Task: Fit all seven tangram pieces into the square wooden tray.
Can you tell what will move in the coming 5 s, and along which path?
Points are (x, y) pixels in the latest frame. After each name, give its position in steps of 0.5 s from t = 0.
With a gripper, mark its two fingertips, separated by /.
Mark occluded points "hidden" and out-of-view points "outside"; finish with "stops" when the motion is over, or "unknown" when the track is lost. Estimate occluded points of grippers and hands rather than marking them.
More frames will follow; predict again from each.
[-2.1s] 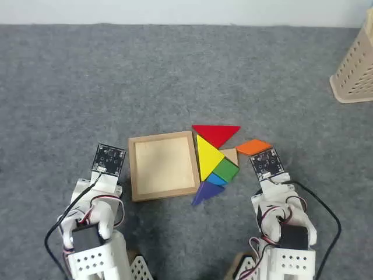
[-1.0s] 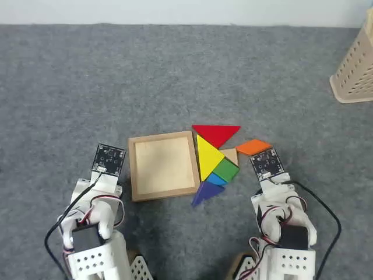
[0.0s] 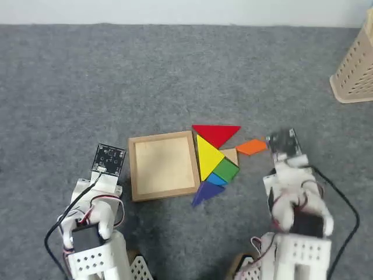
red triangle: (216, 134) (216, 134) (216, 134) (216, 134) (216, 133) (220, 129) (230, 120) (230, 121) hidden hidden (237, 125)
right gripper: (276, 183)/(282, 181) (266, 149)/(272, 147) (263, 139)/(270, 137) (236, 133)/(245, 128) (214, 129)/(225, 122) (216, 129)/(227, 121) (228, 120)/(237, 113) (226, 128)/(233, 115) (226, 129)/(234, 115) (228, 127)/(239, 114) (224, 126)/(234, 113)

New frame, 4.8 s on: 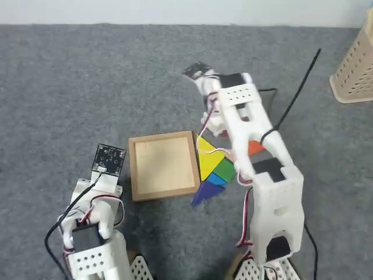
red triangle: (235, 124) (240, 126) (240, 127) hidden (242, 124) (237, 120) (236, 119) (233, 114) (234, 110) (235, 108) (237, 113)
right gripper: (219, 125)/(229, 113) (232, 127)/(241, 114) (230, 131)/(238, 117) (233, 127)/(242, 115) (232, 124)/(243, 115) (223, 116)/(235, 110) (223, 118)/(234, 111) (217, 115)/(228, 109) (225, 110)/(237, 104) (237, 107)/(247, 101) (235, 111)/(244, 104)

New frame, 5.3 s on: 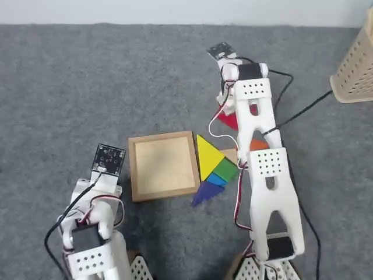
red triangle: (238, 117) (229, 133) (227, 136) (229, 134) (231, 131) (237, 122) (238, 122) (228, 125) (219, 127) (200, 134) (174, 147)
right gripper: (234, 115)/(243, 108) (224, 127)/(233, 123) (216, 125)/(226, 118) (218, 133)/(226, 120) (223, 139)/(229, 122) (228, 128)/(236, 113) (229, 129)/(236, 115) (219, 131)/(226, 117) (209, 133)/(216, 119) (190, 140)/(197, 126) (168, 155)/(172, 140)

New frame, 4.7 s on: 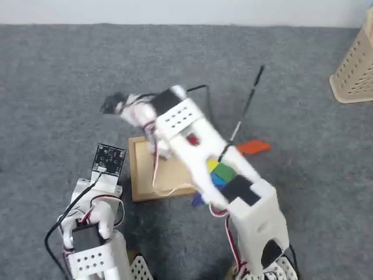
red triangle: (178, 142) (172, 150) (173, 148) (170, 149) (169, 149) (167, 149) (167, 149) (164, 160) (164, 162) (158, 157) (157, 150)
right gripper: (170, 150)/(175, 137) (167, 157)/(169, 142) (169, 155)/(174, 138) (196, 138)/(206, 132) (190, 143)/(198, 138) (179, 143)/(186, 138) (185, 149)/(192, 143) (179, 149)/(184, 143) (177, 162)/(183, 157) (172, 163)/(176, 157) (167, 153)/(171, 148)

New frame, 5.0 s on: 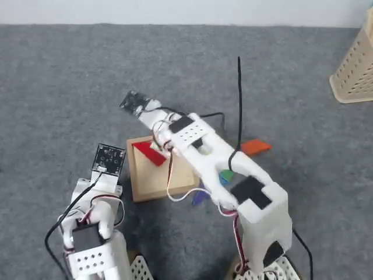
red triangle: (157, 150) (160, 150) (160, 150) (160, 150) (155, 158) (162, 153) (186, 129) (191, 124) stops
yellow triangle: hidden (208, 157) (208, 157) (208, 157) (208, 157) (214, 154) (231, 147) (235, 145) stops
square wooden tray: (163, 166) (163, 166) (163, 166) (163, 166) (161, 172) (168, 167) (188, 144) (193, 141) stops
green square: (226, 170) hidden hidden hidden hidden hidden (238, 170) stops
small light blue triangle: (216, 180) (216, 180) (216, 180) (216, 180) hidden hidden (225, 179) stops
small tan triangle: hidden (234, 157) (234, 157) (234, 157) hidden hidden (257, 156) (258, 156) hidden hidden hidden
orange parallelogram: (253, 147) (253, 147) (253, 147) (253, 147) (253, 147) (256, 144) hidden hidden (261, 139) hidden hidden
right gripper: (167, 153)/(171, 148) (189, 138)/(195, 133) (188, 154)/(199, 147) (185, 149)/(199, 141) (183, 152)/(193, 146) (192, 146)/(199, 142) (215, 130)/(223, 128) (216, 126)/(228, 124) (228, 126)/(242, 124) (230, 131)/(246, 128) (228, 138)/(247, 133)

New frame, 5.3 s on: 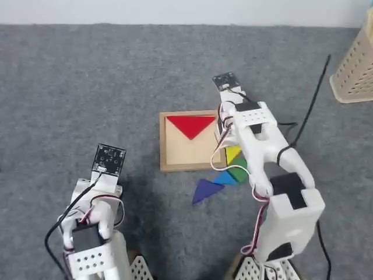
yellow triangle: (234, 143) (232, 141) (229, 139) (203, 135) (181, 133) (179, 136) (177, 140) (173, 142) stops
right gripper: (227, 142)/(247, 136) (227, 136)/(241, 132) (226, 131)/(234, 128) (202, 131)/(209, 127) (181, 131)/(189, 127) (177, 133)/(187, 130) (174, 135)/(185, 132) (177, 129)/(189, 127) (197, 124)/(209, 121) (228, 130)/(240, 126) (249, 134)/(261, 129)

